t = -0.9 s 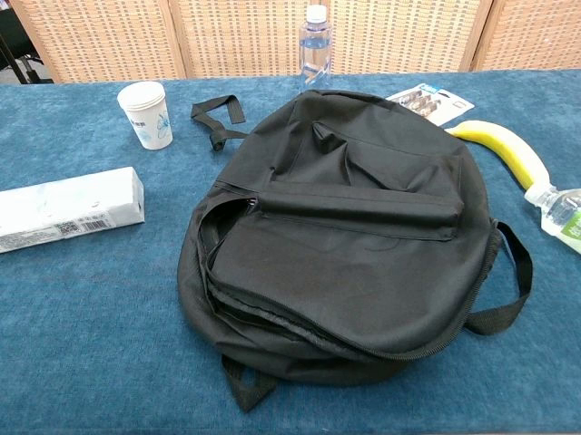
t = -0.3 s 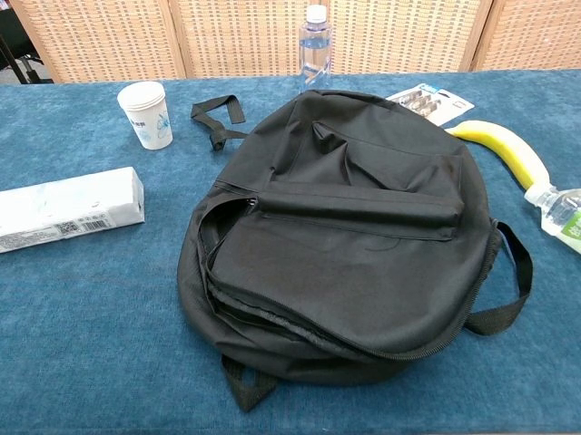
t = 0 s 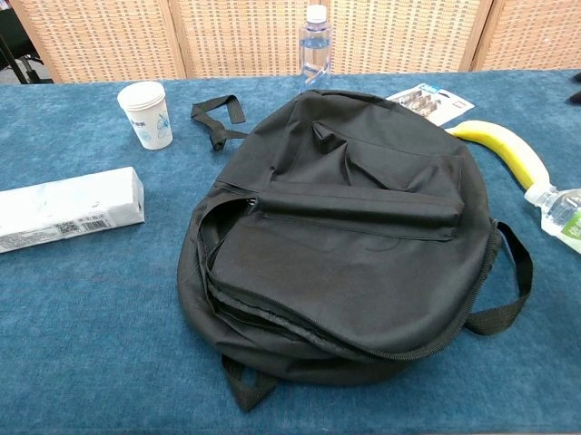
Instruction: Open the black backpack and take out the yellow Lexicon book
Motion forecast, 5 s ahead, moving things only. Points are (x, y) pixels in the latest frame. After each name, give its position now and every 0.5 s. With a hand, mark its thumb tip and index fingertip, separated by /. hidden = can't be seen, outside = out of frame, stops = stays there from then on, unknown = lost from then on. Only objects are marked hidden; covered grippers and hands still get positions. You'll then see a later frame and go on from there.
black backpack: (338, 241) (338, 241) (336, 241) (333, 240) (331, 239) (328, 233) (327, 229) (327, 228) (328, 225) stops
left robot hand: outside outside outside outside outside (51, 261)/(141, 136) (159, 305)/(252, 198) (227, 312)/(313, 218) (260, 317)/(337, 232) (282, 305)/(351, 233) (291, 284)/(337, 254)
right robot hand: (579, 199)/(568, 101) (494, 363)/(375, 254) (402, 314)/(349, 273) (367, 236)/(360, 229) (362, 159)/(362, 142) (353, 130)/(356, 112) (351, 120)/(352, 103) (352, 117)/(354, 100) (358, 112)/(360, 96) (364, 108)/(367, 91) (370, 103)/(373, 87)

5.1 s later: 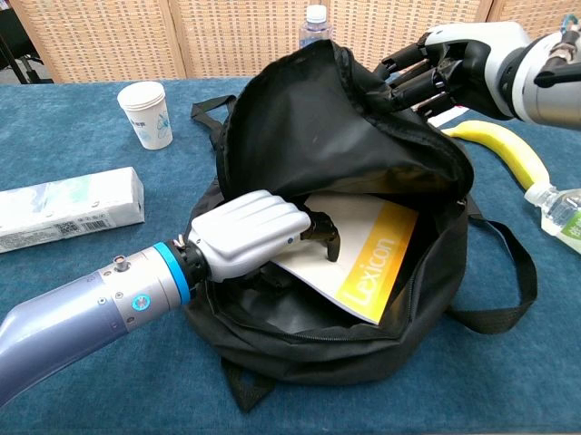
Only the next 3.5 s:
black backpack: (330, 221) (332, 217) (335, 219) (338, 228) (338, 237) (339, 242) stops
yellow and white Lexicon book: (338, 249) (322, 220) (269, 151) (185, 58) (102, 37) (51, 126) (58, 170) (62, 177)
left robot hand: (292, 279)/(333, 259) (282, 232)/(313, 214) (224, 123)/(245, 95) (168, 44)/(186, 14) outside (7, 119)/(52, 83) outside outside
right robot hand: (371, 101)/(374, 86) (383, 93)/(386, 80) (405, 97)/(408, 83) (417, 122)/(419, 106) (414, 159)/(412, 137) (409, 206)/(402, 175) (417, 285)/(370, 216) (531, 210)/(449, 138)

